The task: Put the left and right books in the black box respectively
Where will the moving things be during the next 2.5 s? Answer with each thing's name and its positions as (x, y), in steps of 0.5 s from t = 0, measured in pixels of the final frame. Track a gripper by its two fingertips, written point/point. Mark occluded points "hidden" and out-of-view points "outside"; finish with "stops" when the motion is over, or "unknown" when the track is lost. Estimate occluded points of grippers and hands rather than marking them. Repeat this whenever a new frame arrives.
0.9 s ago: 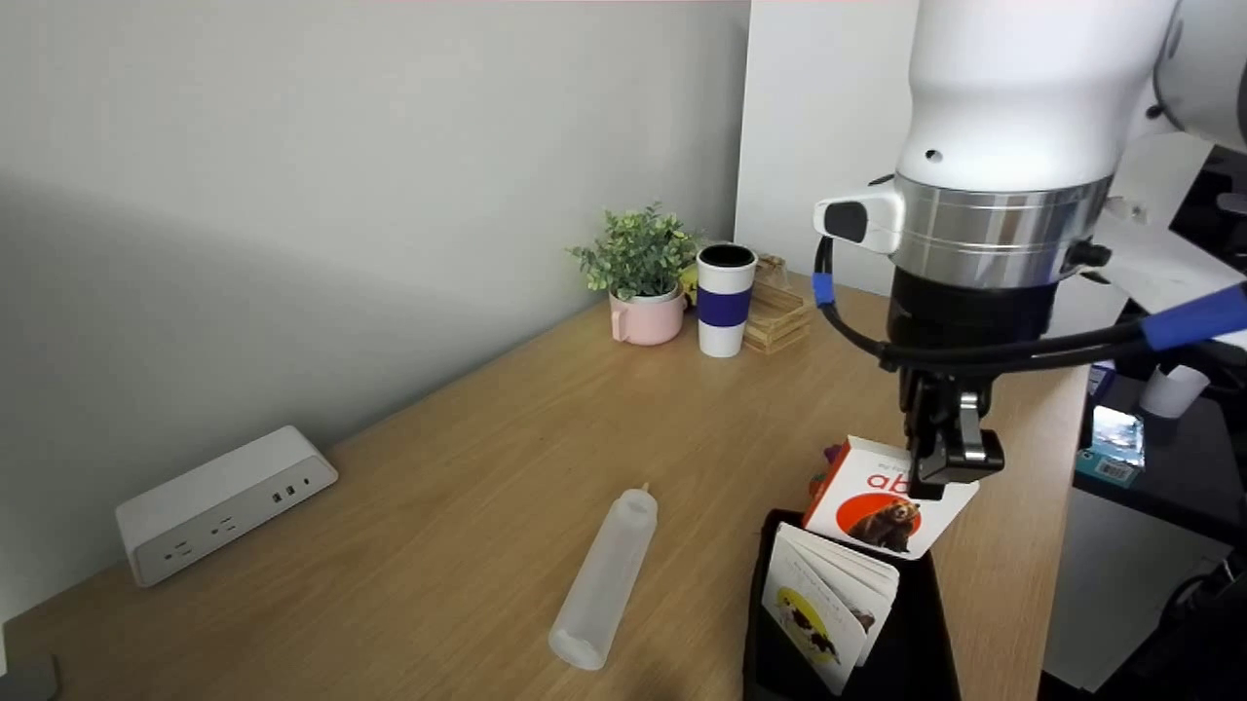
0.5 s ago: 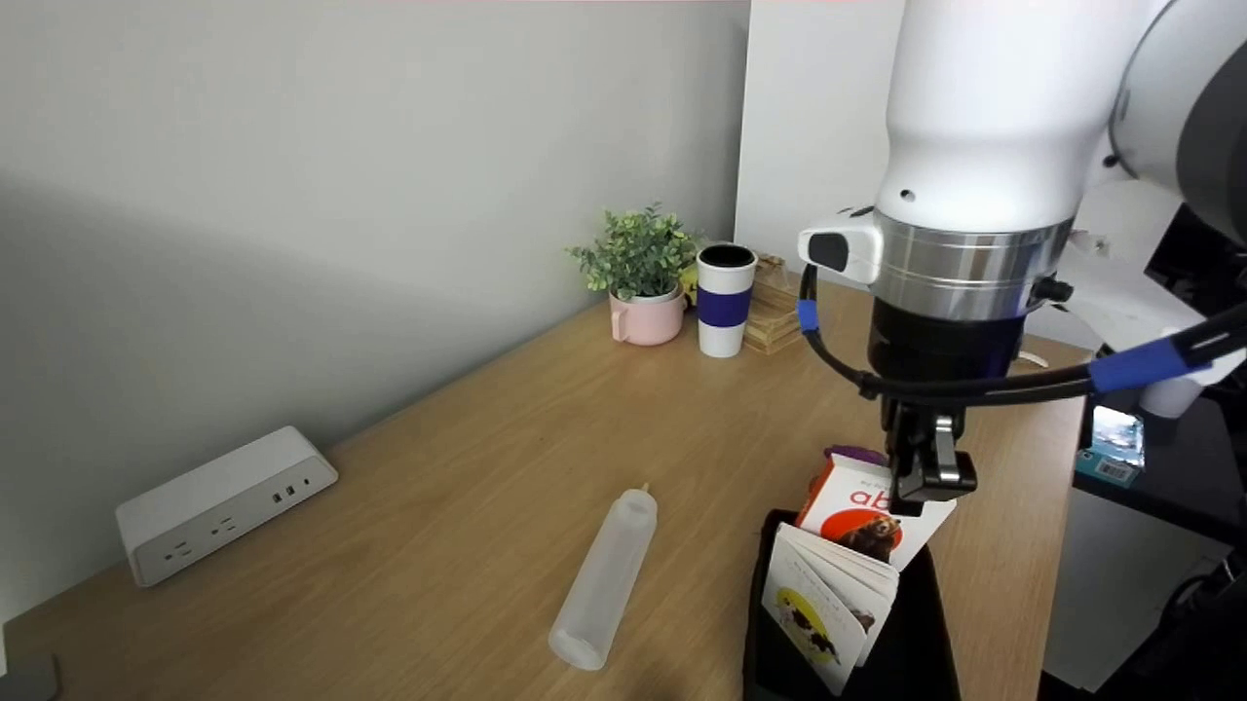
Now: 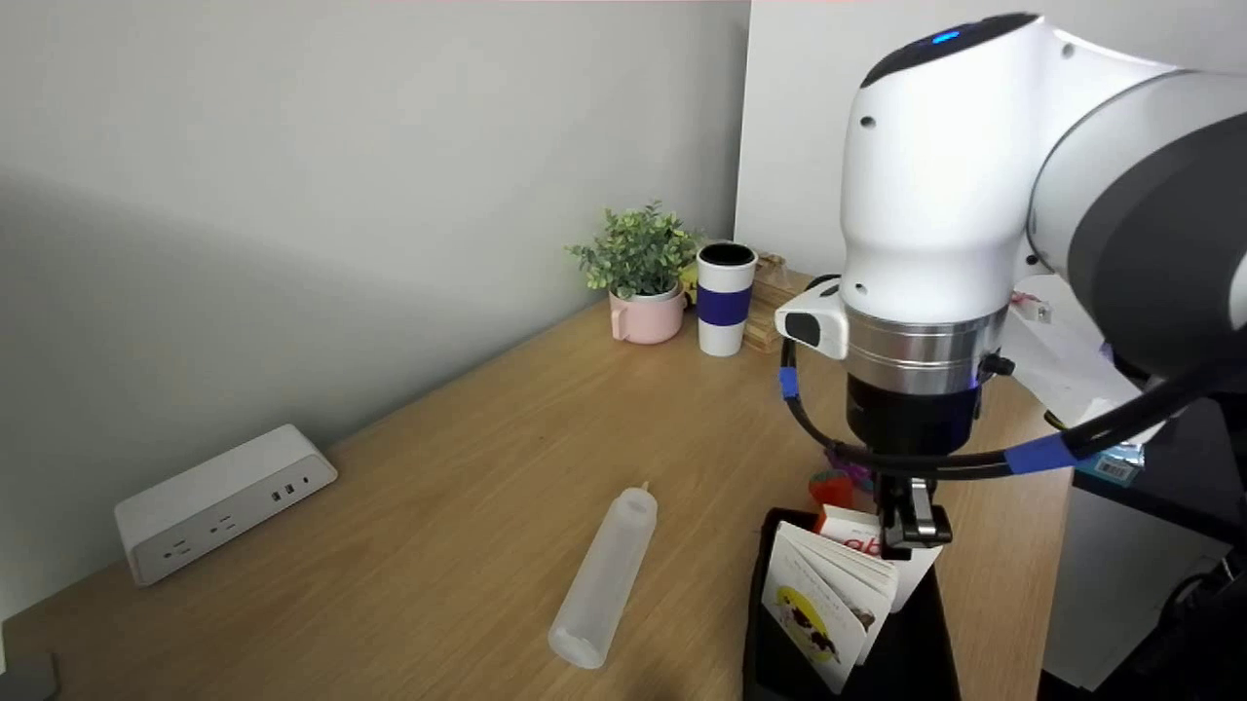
gripper: (888, 540)/(892, 554) (871, 526)/(888, 575) (849, 520)/(872, 607) (841, 558)/(876, 651) stops

